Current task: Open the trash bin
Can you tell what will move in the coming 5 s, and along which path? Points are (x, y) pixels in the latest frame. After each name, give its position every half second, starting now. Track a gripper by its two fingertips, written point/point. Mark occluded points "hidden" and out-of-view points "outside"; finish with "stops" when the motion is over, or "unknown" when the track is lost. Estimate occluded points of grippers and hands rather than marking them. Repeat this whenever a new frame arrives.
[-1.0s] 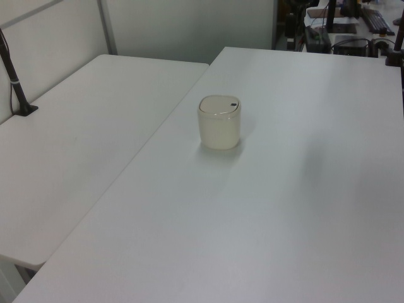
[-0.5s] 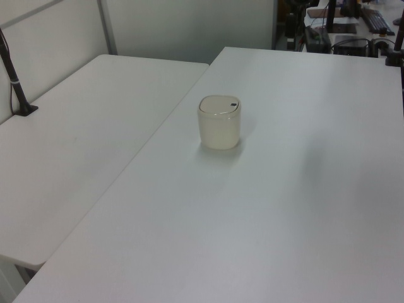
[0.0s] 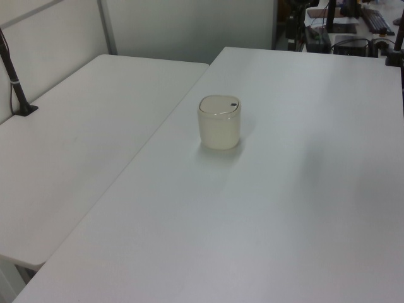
cream trash bin lid: (219, 105) (219, 105) (219, 105) (219, 105) (219, 105) (219, 105) (219, 105) (219, 105) (218, 103) (209, 92) (206, 89)
gripper: (297, 39)/(291, 50) (294, 47)/(294, 48) (289, 48)/(289, 48) (266, 57)/(266, 57) (242, 76)/(242, 77) (225, 97)/(225, 97) (223, 106)/(223, 107) (225, 106)/(225, 106) (227, 100)/(227, 100) (255, 70)/(255, 70) (283, 46)/(282, 47)

